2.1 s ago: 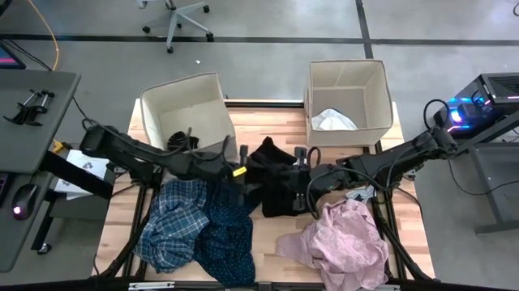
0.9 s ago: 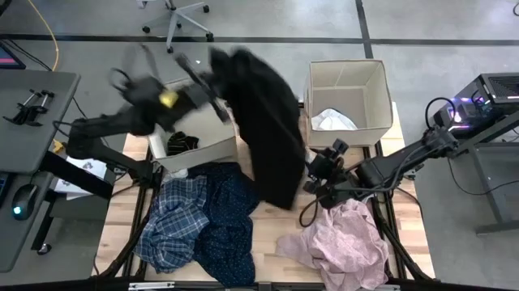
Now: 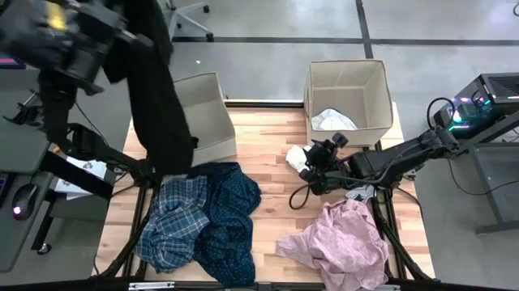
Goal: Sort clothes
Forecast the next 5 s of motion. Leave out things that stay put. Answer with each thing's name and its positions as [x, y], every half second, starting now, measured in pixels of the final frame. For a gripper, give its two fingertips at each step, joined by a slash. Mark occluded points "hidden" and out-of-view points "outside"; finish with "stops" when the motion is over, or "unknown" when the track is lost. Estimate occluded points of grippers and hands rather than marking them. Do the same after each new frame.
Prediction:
black garment: [150, 81] [189, 103] [190, 125] stops
robot's left gripper: outside [185, 23]/[185, 24] [187, 71]/[190, 77] [191, 89]/[195, 96] [190, 169]/[190, 176] [174, 178]/[175, 185] [194, 158]/[196, 163] [190, 183]/[191, 186] [183, 174]/[183, 174] [193, 161]/[193, 161] [192, 161]/[192, 161]

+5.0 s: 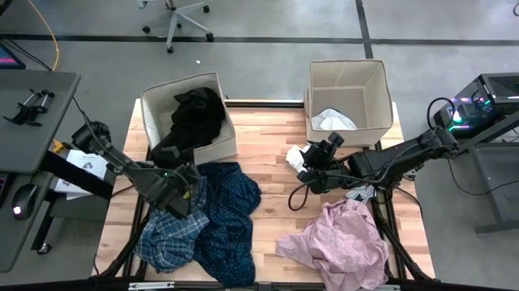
black garment: [190, 129] [190, 129] [190, 128] [190, 128] [195, 122] [195, 120] [197, 120] [197, 122] [197, 124] stops
robot's left gripper: [192, 161]/[192, 161] [186, 179]/[188, 181] [186, 165]/[194, 174] [185, 162]/[193, 169] [187, 155]/[196, 161] [188, 148]/[193, 153] [188, 137]/[192, 142] [178, 130]/[180, 135] [170, 164]/[173, 168] [161, 162]/[168, 169] [170, 163]/[175, 168]

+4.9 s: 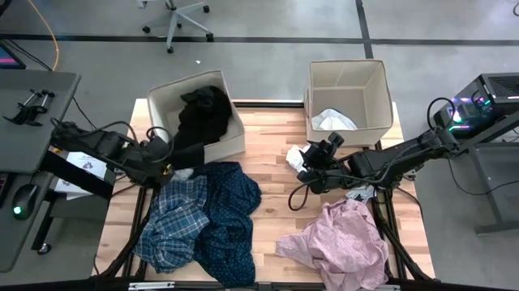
black garment: [199, 127] [198, 128] [200, 124] [200, 118] [200, 123] [200, 123] [201, 123] [204, 117] [202, 110] [183, 107] [194, 108]
beige fabric bin: [195, 119] [196, 119] [196, 119] [196, 119] [196, 119] [196, 119] [197, 120] [199, 116] [199, 110] [179, 108] [190, 104]
robot's left gripper: [170, 162]/[175, 168] [169, 169]/[170, 170] [182, 151]/[182, 151] [165, 111]/[167, 112] [168, 112]/[173, 119] [209, 143]/[212, 153] [206, 153]/[206, 155] [200, 140]/[200, 140] [202, 134]/[202, 134] [190, 131]/[190, 131] [194, 136]/[194, 136]

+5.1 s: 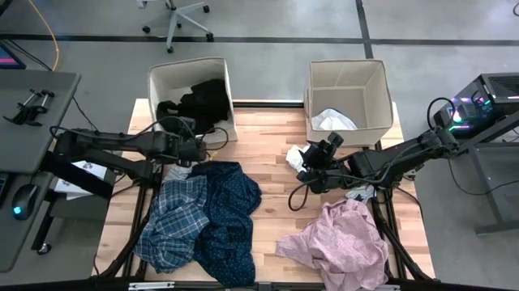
white sock: [300, 158] [300, 158] [300, 158] [301, 148] [304, 130] [318, 100] [345, 111] stops
robot's left gripper: [194, 136]/[194, 136] [190, 125]/[191, 133] [190, 132]/[194, 139] [194, 142]/[198, 150] [196, 145]/[199, 153] [196, 147]/[199, 155] [196, 147]/[199, 155] [196, 166]/[198, 174] [179, 181]/[182, 187] [181, 171]/[185, 175] [189, 176]/[189, 176]
robot's right gripper: [300, 150]/[307, 141] [300, 150]/[307, 142] [299, 162]/[302, 154] [298, 169]/[300, 163] [286, 167]/[286, 167] [324, 100]/[324, 100] [343, 91]/[348, 87] [316, 107]/[322, 100] [274, 162]/[276, 152] [271, 172]/[272, 162] [271, 172]/[272, 162]

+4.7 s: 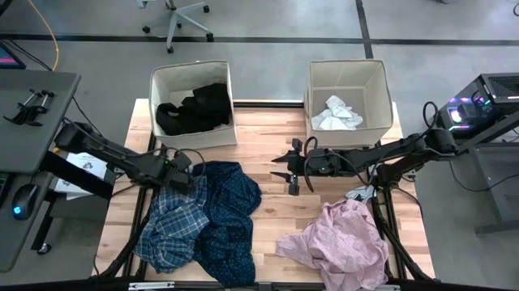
white and grey sock: hidden hidden hidden hidden [187, 173] [235, 164] [255, 189] [254, 206] [245, 200] [246, 193] [247, 186]
robot's left gripper: [182, 170]/[185, 173] [201, 170]/[201, 171] [192, 168]/[193, 169] [182, 170]/[188, 175] [198, 164]/[198, 165] [239, 161]/[239, 161] [256, 193]/[256, 196] [253, 200]/[252, 210] [235, 177]/[237, 187] [222, 169]/[227, 177] [223, 168]/[228, 176]
robot's right gripper: [271, 172]/[272, 162] [271, 176]/[271, 166] [271, 179]/[271, 169] [271, 179]/[272, 169] [270, 180]/[270, 170] [266, 185]/[266, 175] [276, 180]/[278, 171] [261, 206]/[259, 198] [247, 200]/[246, 191] [239, 192]/[239, 185] [250, 172]/[250, 172]

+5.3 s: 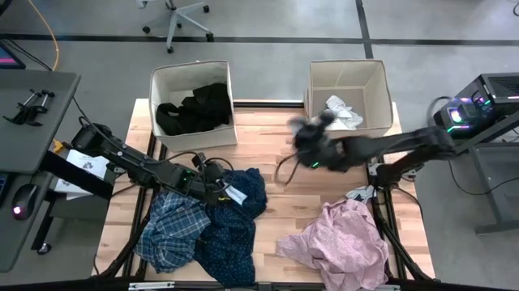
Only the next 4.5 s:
white and grey sock: [299, 127] [362, 87] hidden [358, 101] stops
navy dotted shirt: [231, 226] [231, 226] [231, 226] [231, 226] [231, 224] [250, 194] [271, 162] [266, 176] [261, 191] [259, 196]
robot's left gripper: [223, 168]/[227, 176] [223, 168]/[228, 177] [219, 173]/[223, 182] [195, 189]/[198, 198] [196, 183]/[200, 192] [209, 172]/[214, 182] [204, 157]/[212, 166] [205, 158]/[213, 167] [206, 159]/[213, 169] [212, 164]/[219, 173]
robot's right gripper: [302, 121]/[302, 121] [350, 81]/[356, 77] [298, 123]/[302, 114] [252, 188]/[250, 177] [250, 204]/[246, 194] [267, 156]/[267, 156] [279, 124]/[279, 124] [269, 172]/[269, 172] [265, 196]/[264, 192] [273, 181]/[273, 171]

